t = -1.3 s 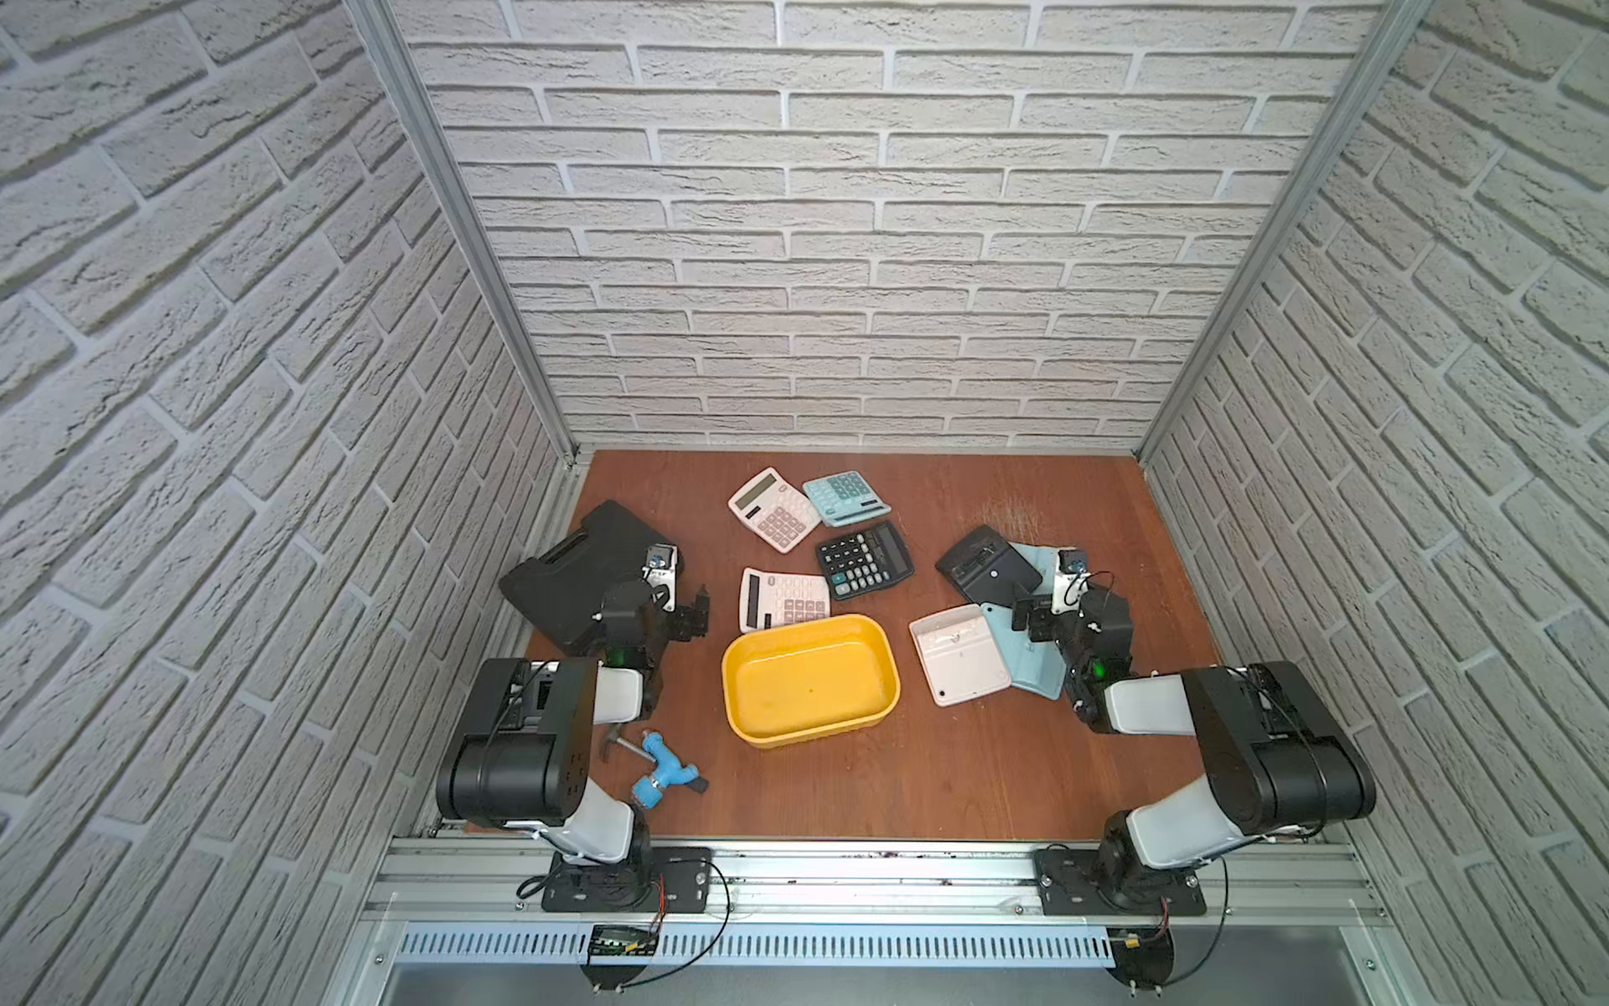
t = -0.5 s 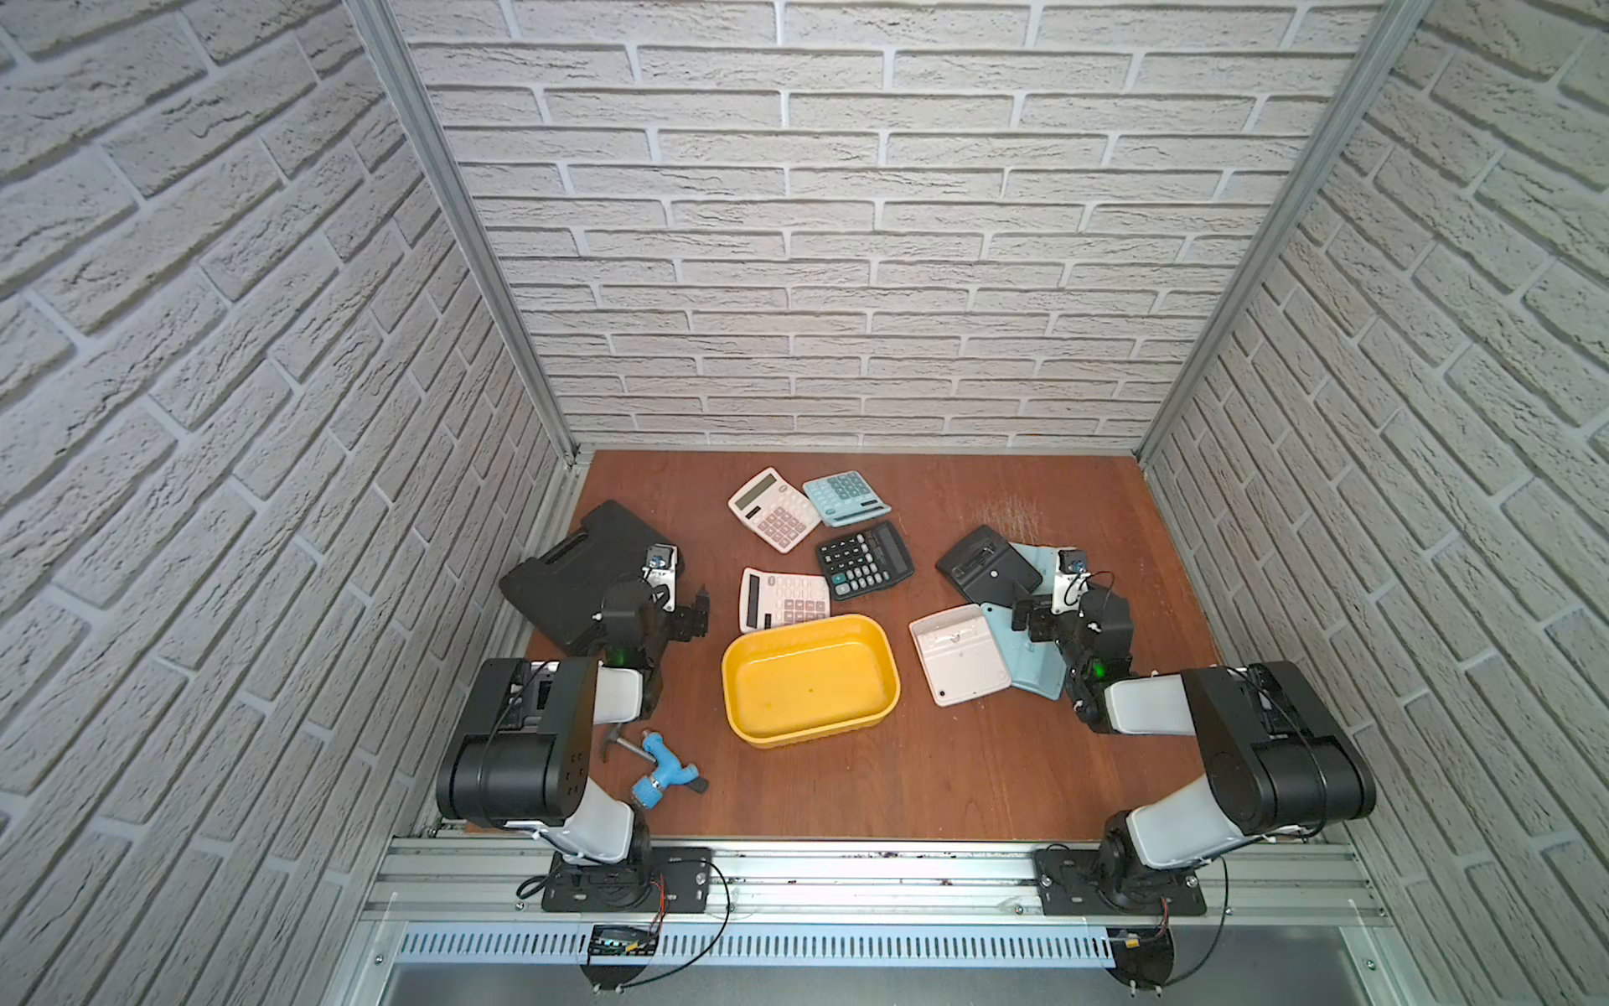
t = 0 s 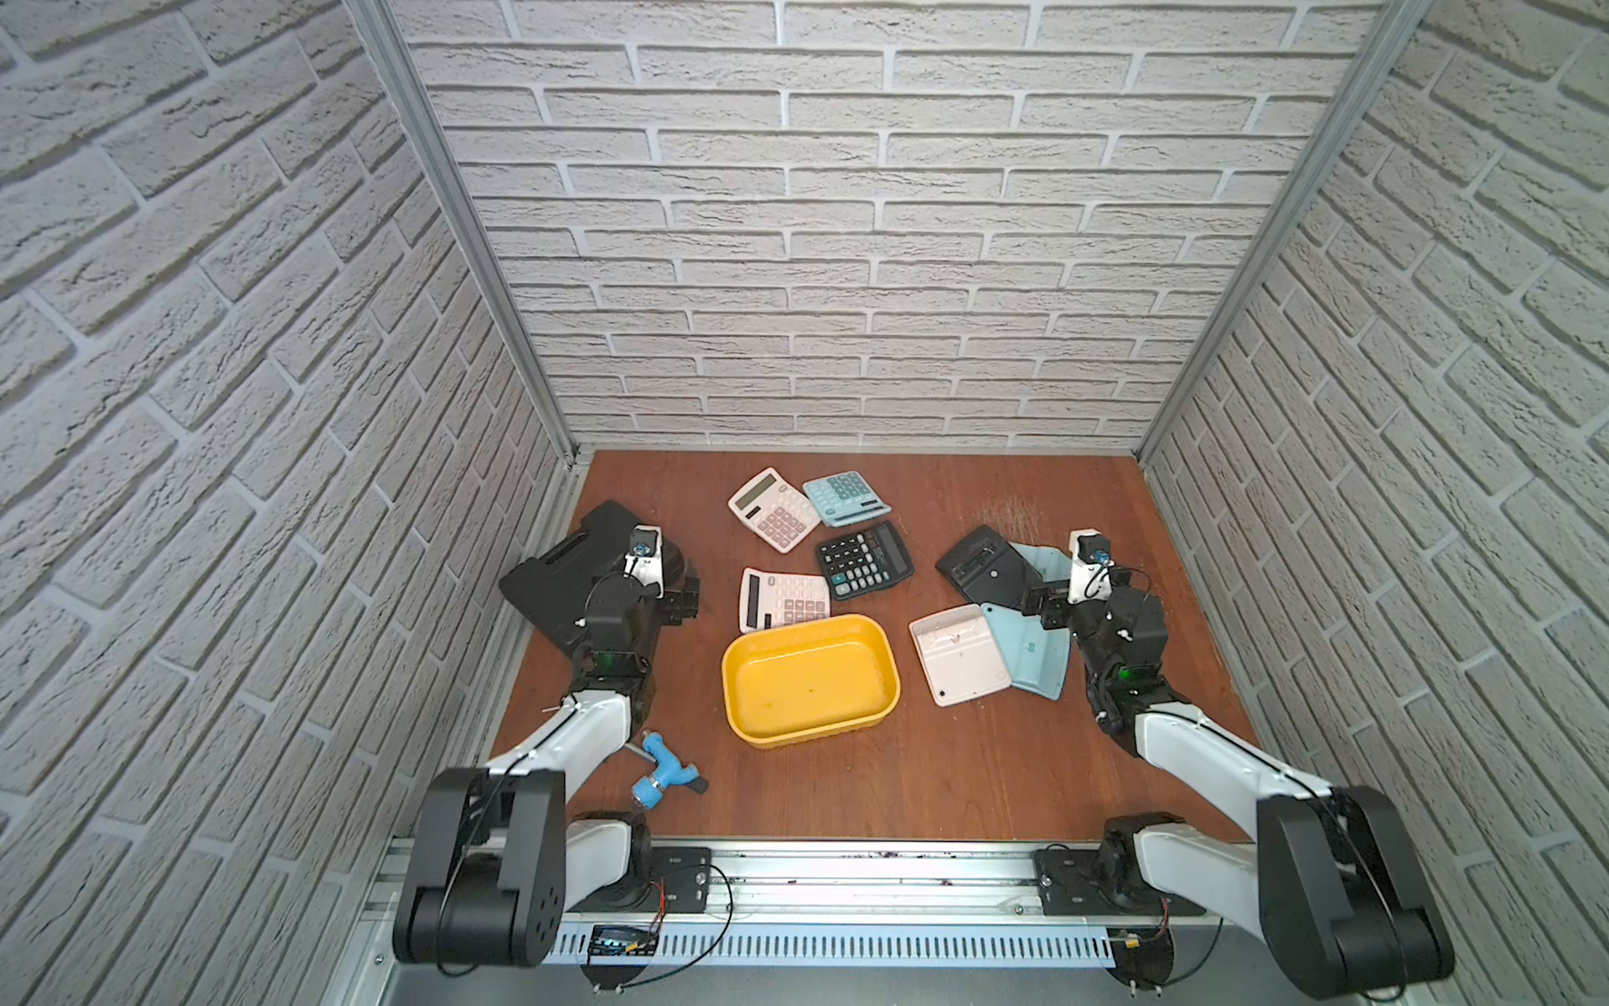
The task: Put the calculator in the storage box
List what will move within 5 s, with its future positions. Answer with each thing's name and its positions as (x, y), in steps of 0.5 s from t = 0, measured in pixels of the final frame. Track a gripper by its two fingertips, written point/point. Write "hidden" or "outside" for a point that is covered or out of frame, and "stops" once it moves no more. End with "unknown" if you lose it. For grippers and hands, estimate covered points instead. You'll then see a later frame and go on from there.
pink calculator: (784, 601) (784, 601) (784, 601) (784, 601) (785, 601) (786, 597) (787, 595) (795, 606) (791, 644) (787, 682) (785, 704)
robot's left gripper: (623, 559)/(688, 564) (614, 567)/(682, 562) (675, 603)/(727, 589) (716, 603)/(764, 593) (739, 620)/(763, 613) (749, 609)/(754, 607) (746, 579)/(752, 577) (748, 617)/(754, 615) (750, 700)/(757, 697) (744, 714)/(751, 710) (723, 717)/(746, 704)
robot's right gripper: (1023, 563)/(1086, 556) (1078, 555)/(1145, 557) (1027, 598)/(1079, 610) (983, 599)/(1027, 607) (971, 603)/(1011, 609) stops

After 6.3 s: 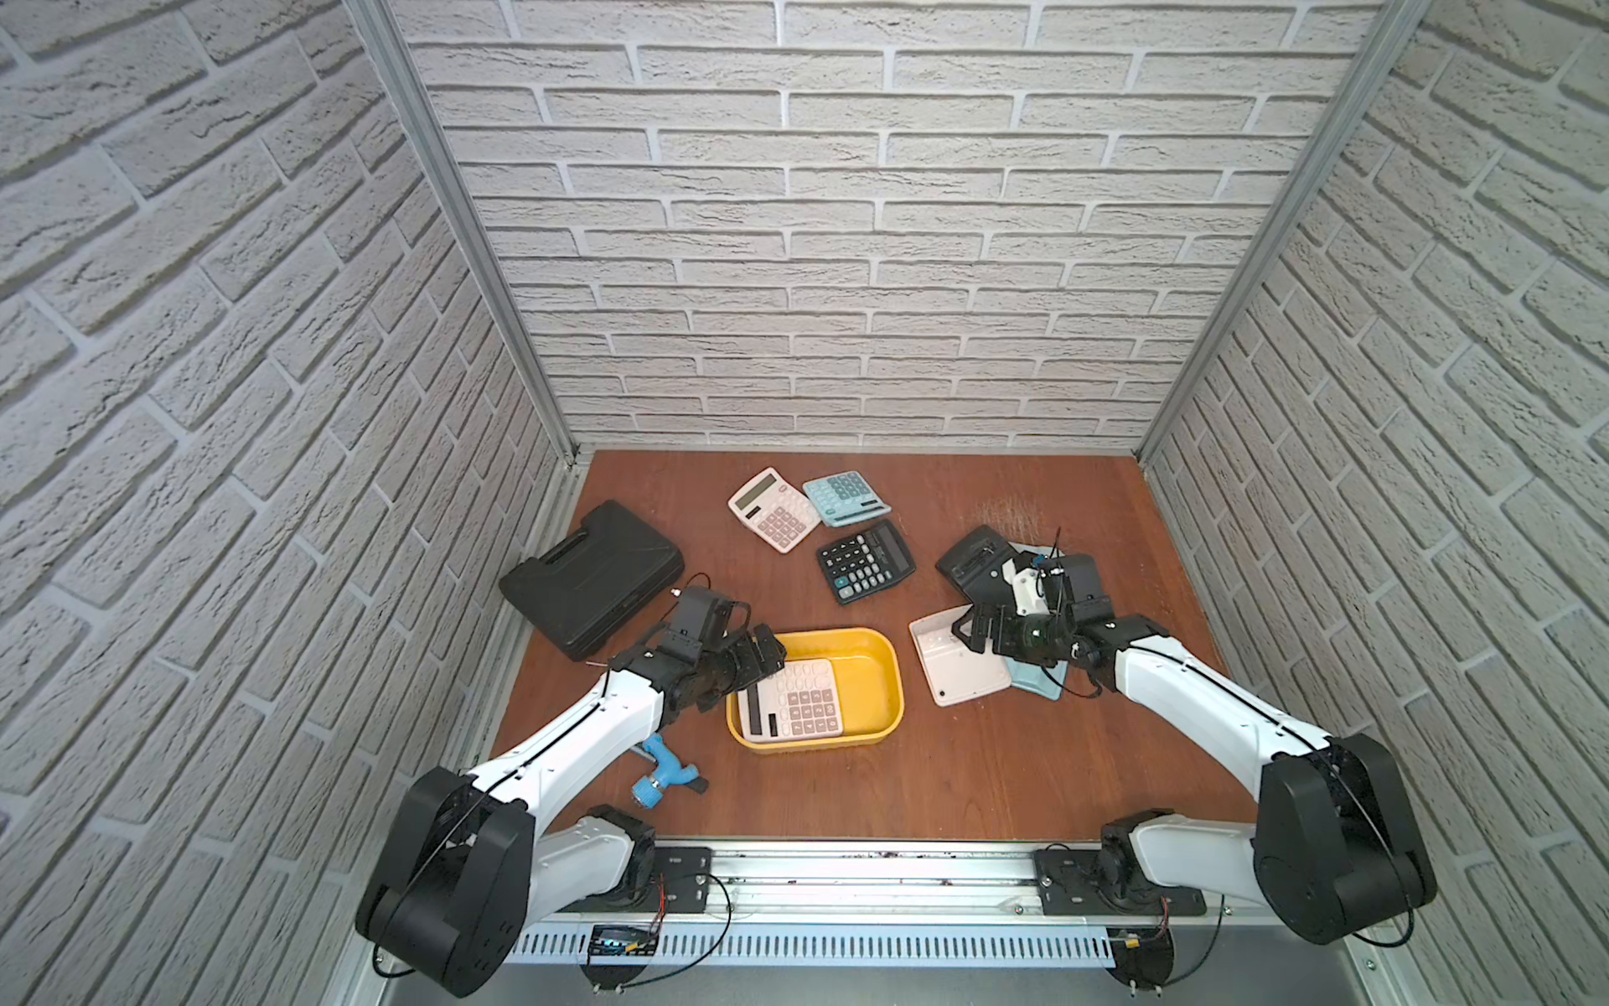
pink calculator: (792, 702) (792, 700) (792, 699) (792, 699) (782, 702) (771, 703) stops
pink calculator: (958, 654) (950, 655) (943, 656) (940, 659) (923, 654) (913, 646) (908, 630) (920, 596) (934, 602) stops
yellow storage box: (814, 689) (816, 688) (817, 687) (817, 687) (804, 689) (793, 688) stops
robot's left gripper: (733, 681)/(783, 653) (715, 650)/(767, 624) (719, 644)/(778, 628) (725, 639)/(786, 628) (735, 637)/(797, 632) (753, 637)/(815, 639) (789, 621)/(852, 642) (827, 609)/(884, 655) (881, 610)/(916, 670) (913, 616)/(928, 651) (920, 621)/(925, 633)
robot's right gripper: (955, 628)/(1004, 640) (963, 652)/(1012, 668) (949, 649)/(987, 670) (961, 667)/(997, 695) (943, 655)/(955, 674) (927, 659)/(928, 664) (929, 649)/(931, 655) (942, 596)/(947, 601) (957, 609)/(963, 616) stops

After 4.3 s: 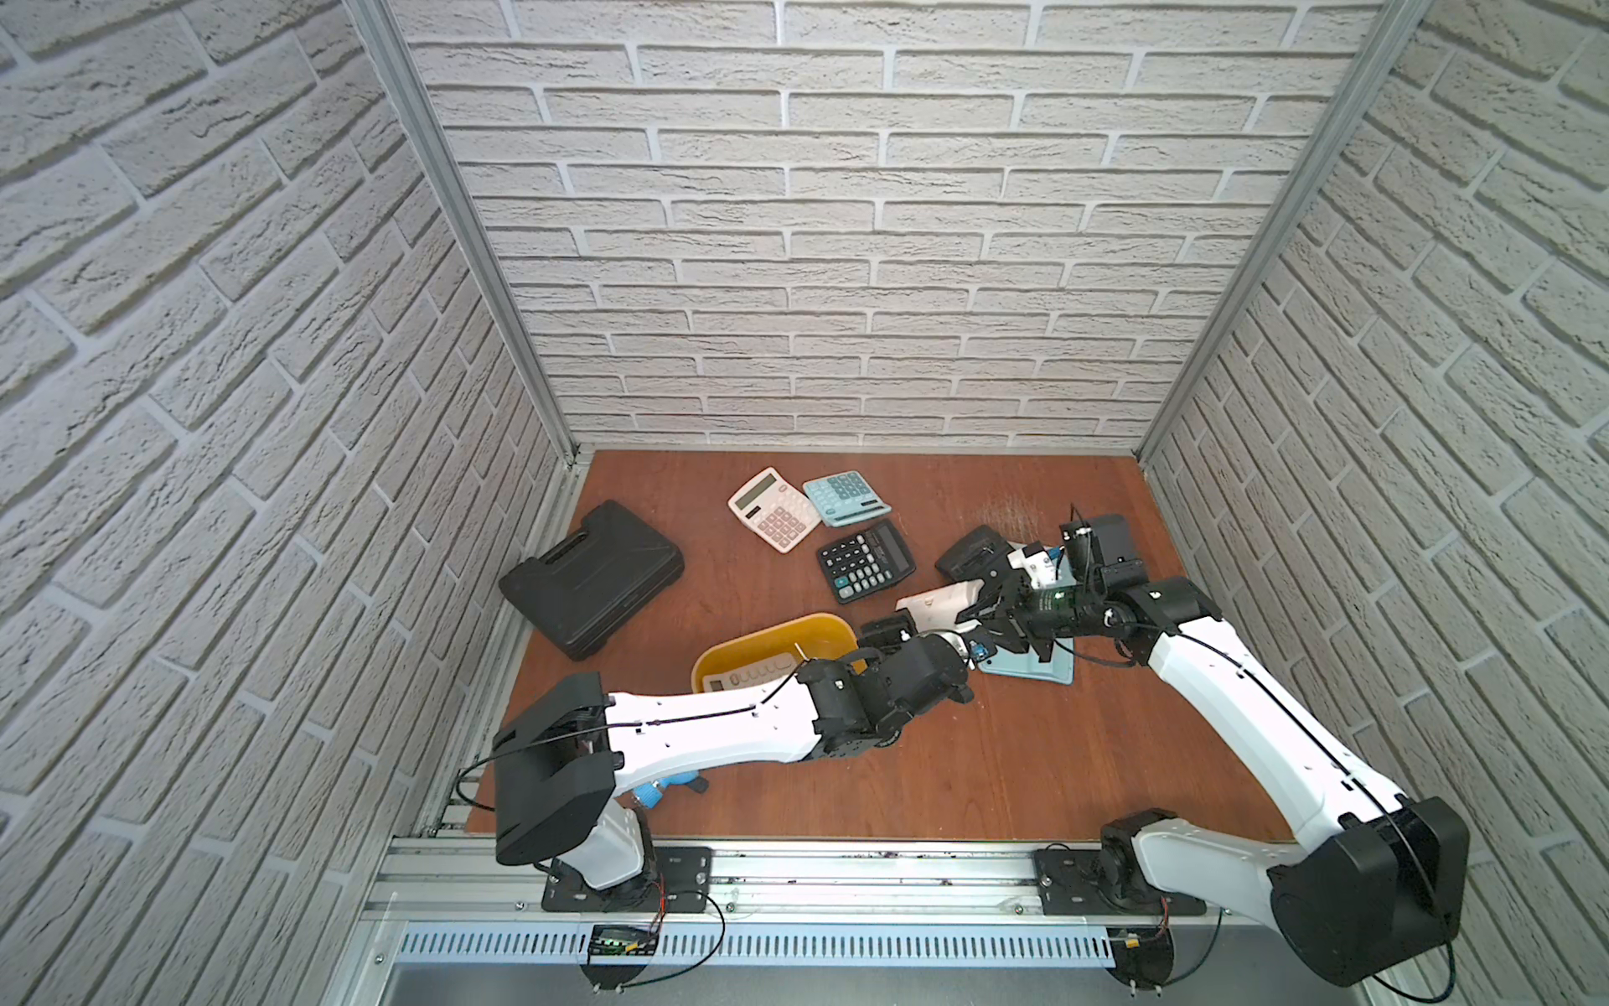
pink calculator: (943, 611) (940, 614) (933, 592) (893, 565) (876, 555) (890, 558) (893, 571) (893, 571) (899, 592) (885, 619) (886, 630)
robot's left gripper: (905, 611)/(925, 656) (921, 624)/(927, 640) (919, 618)/(924, 628) (869, 572)/(878, 580) (847, 566)/(854, 567) (868, 573)/(872, 571) (868, 585)/(871, 583) (862, 587)/(873, 581) (756, 602)/(796, 586) (678, 690)/(730, 659) (704, 694)/(748, 660)
robot's right gripper: (959, 619)/(965, 627) (958, 617)/(963, 626) (959, 609)/(965, 621) (1014, 563)/(1052, 594) (973, 579)/(992, 591) (937, 567)/(945, 568) (930, 551)/(935, 554) (931, 551)/(932, 552) (943, 570)/(945, 571) (910, 604)/(912, 605) (865, 622)/(869, 622)

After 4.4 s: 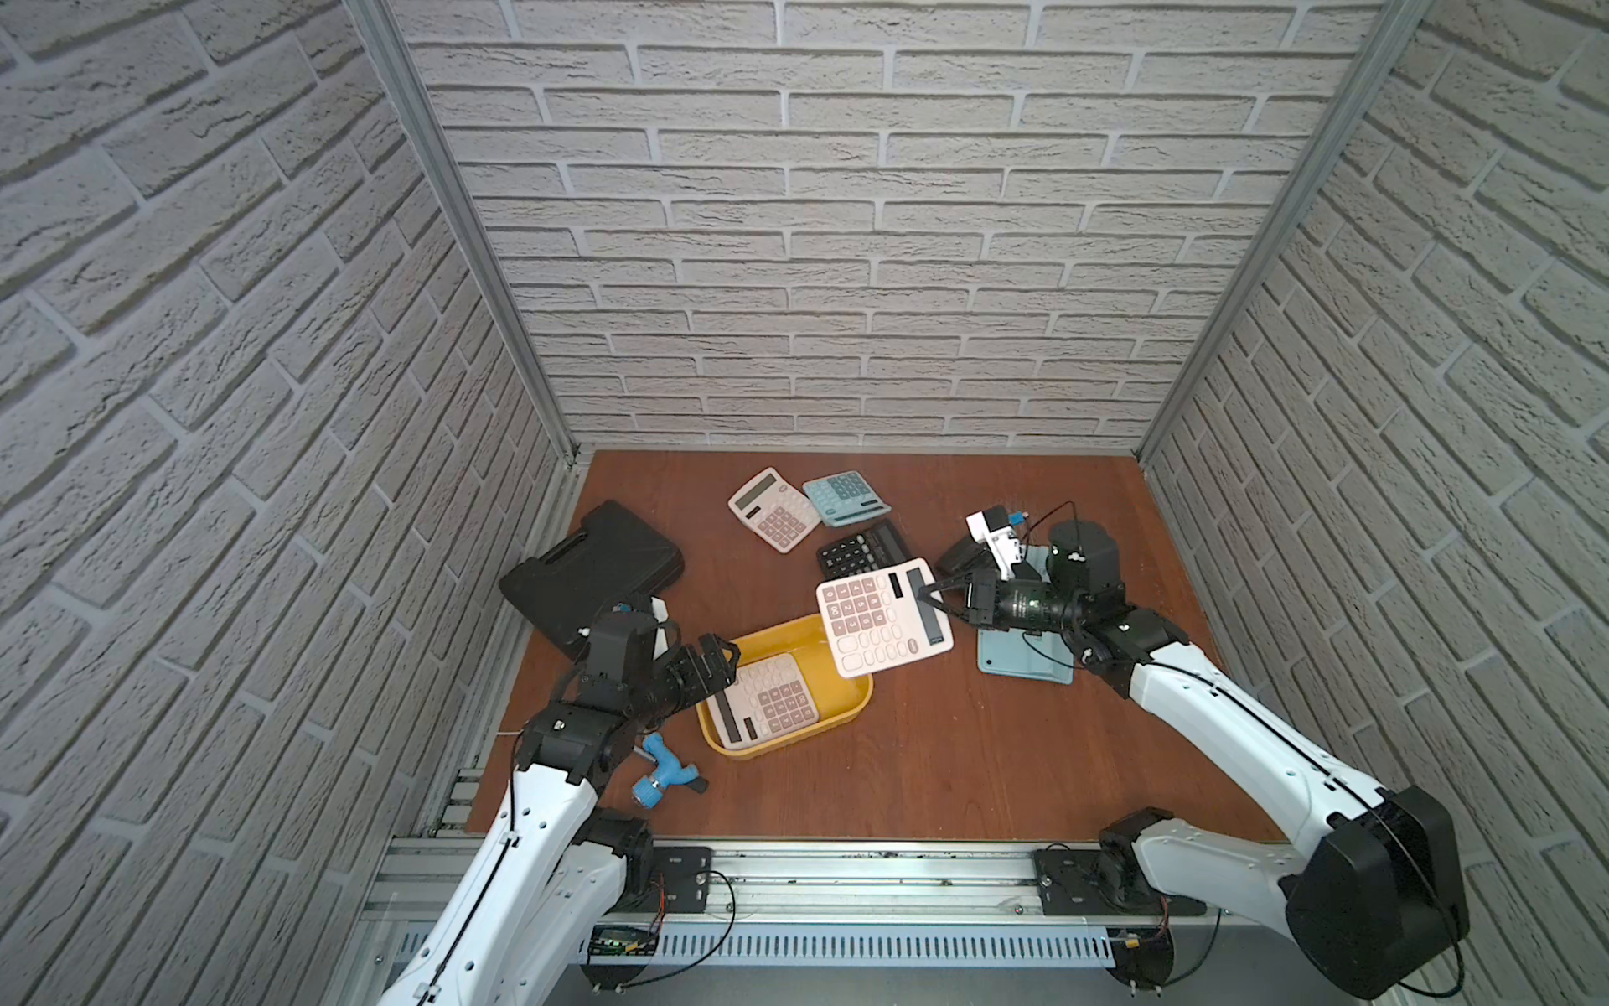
pink calculator: (762, 702) (778, 697) (794, 693) (809, 689) stops
pink calculator: (885, 616) (886, 628) (887, 640) (888, 651) (878, 664) (866, 679) stops
yellow storage box: (784, 684) (801, 682) (818, 681) (835, 679) stops
robot's left gripper: (686, 680)/(737, 651) (698, 700)/(744, 666) (726, 682)/(767, 650) (753, 669)/(797, 644) (739, 666)/(785, 642) (734, 665)/(782, 642) (715, 646)/(765, 622) (720, 580)/(772, 560) (729, 500)/(777, 482) (732, 493)/(772, 473) (752, 520)/(785, 499)
robot's right gripper: (920, 594)/(923, 594) (870, 620)/(874, 620) (884, 631)/(889, 631) (918, 629)/(925, 630) (908, 650)/(914, 652) (900, 647)/(919, 651) (909, 641)/(949, 648) (940, 634)/(992, 643) (956, 647)/(1011, 656) (968, 666)/(1022, 671) (969, 668)/(1023, 672)

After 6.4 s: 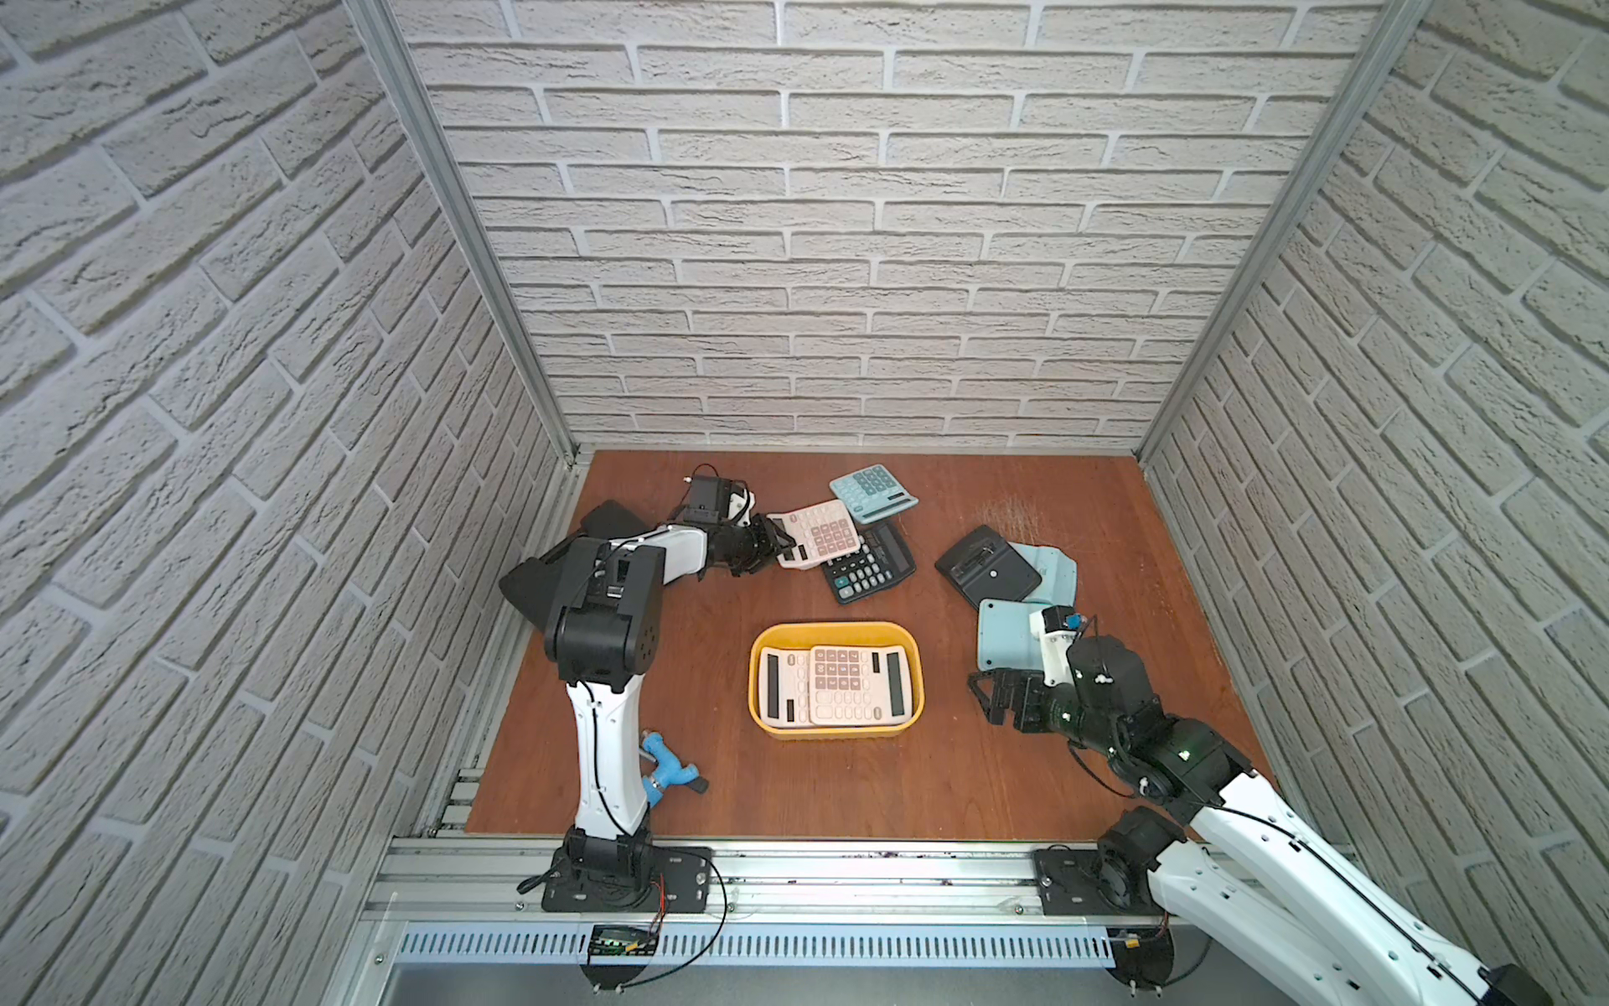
pink calculator: (814, 533) (820, 530) (825, 527) (823, 562) (815, 622) (807, 682) stops
robot's left gripper: (783, 553)/(795, 543) (786, 547)/(790, 543) (785, 537)/(789, 533) (793, 573)/(799, 570) (774, 651)/(781, 648) (769, 692)/(775, 690) (764, 694)/(774, 690) (737, 689)/(771, 679) (725, 663)/(782, 655) (768, 629)/(826, 629) (835, 601)/(893, 608)
robot's right gripper: (970, 679)/(1023, 682) (970, 681)/(1023, 684) (972, 681)/(1026, 687) (986, 682)/(1043, 691) (984, 680)/(1042, 689) (978, 681)/(1035, 690) (975, 680)/(1031, 689) (970, 681)/(1026, 688) (978, 666)/(1031, 680) (1012, 626)/(1053, 659) (1034, 623)/(1069, 662)

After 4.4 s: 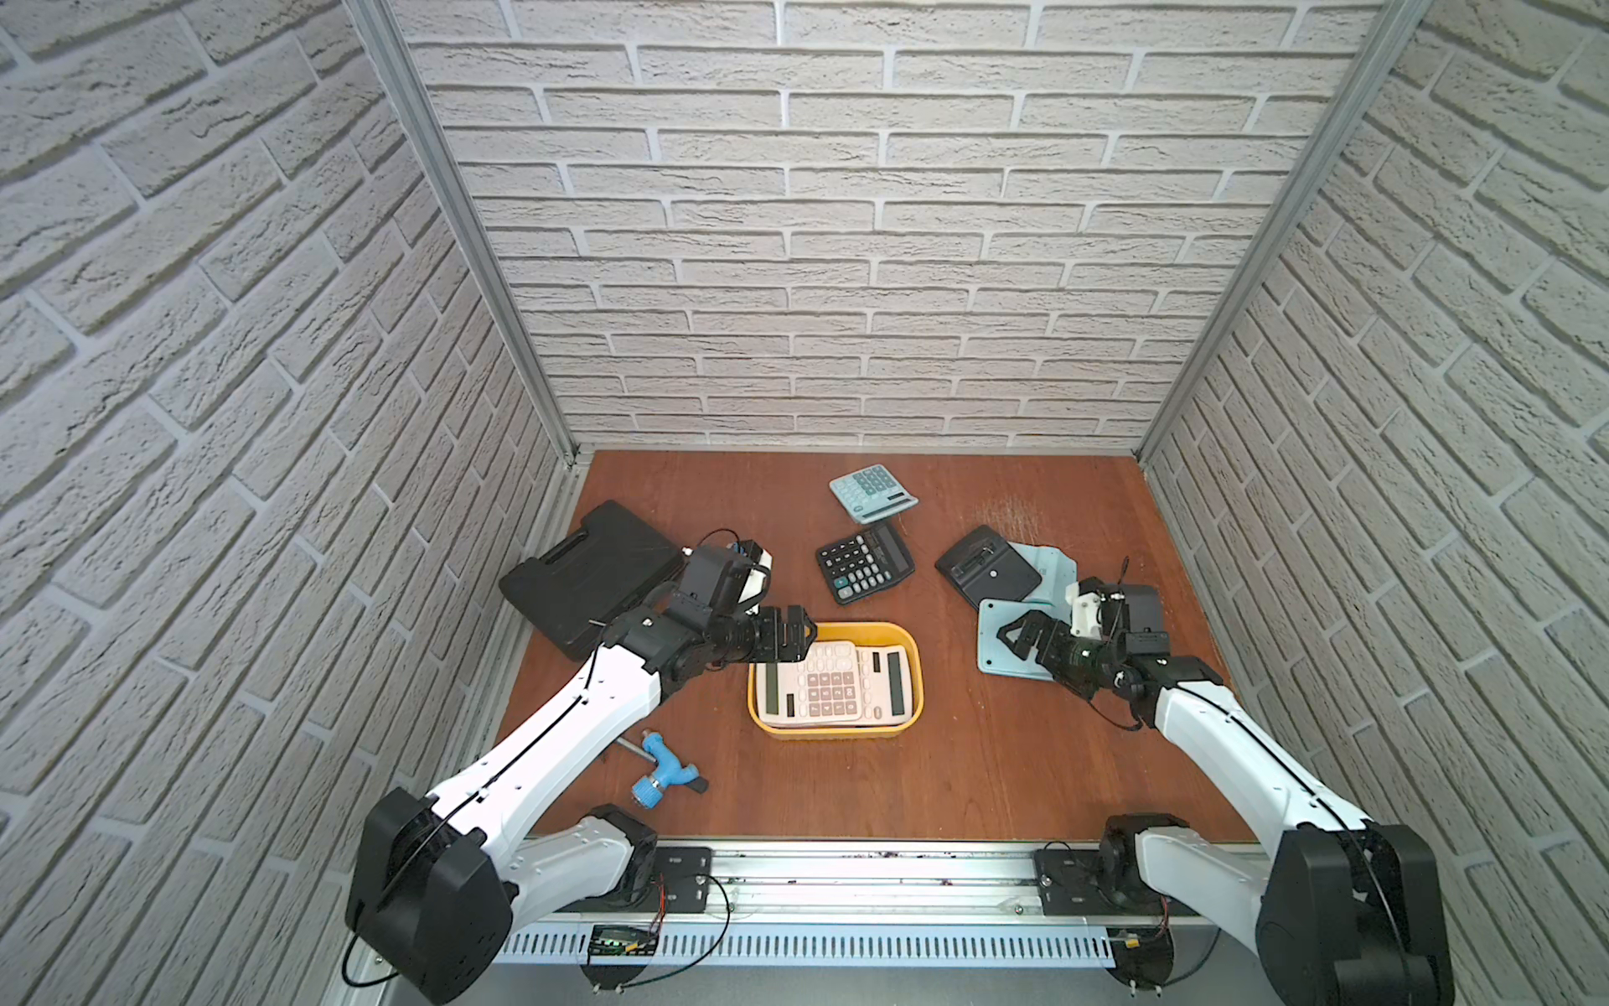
light blue calculator: (1023, 639) (1023, 639) (1022, 640) (1021, 641) (1012, 640) (1003, 639) (1003, 634) (1008, 631) (1016, 621) (1003, 609) (1001, 611)
robot's left gripper: (758, 635)/(816, 634) (823, 605)/(880, 611) (877, 589)/(933, 597) (932, 614)/(983, 625) (960, 631)/(984, 634) (958, 632)/(977, 634) (959, 631)/(977, 632) (939, 609)/(979, 616) (903, 595)/(958, 622) (928, 613)/(977, 662) (940, 631)/(967, 665)
robot's right gripper: (1001, 633)/(1044, 663) (1034, 623)/(1068, 661) (1048, 623)/(1082, 663) (1039, 613)/(1068, 650) (1033, 614)/(1056, 649) (1032, 611)/(1048, 642) (1012, 620)/(1019, 634) (1021, 621)/(1023, 627) (1035, 603)/(1037, 612) (1025, 588)/(1027, 598) (1012, 596)/(1013, 606)

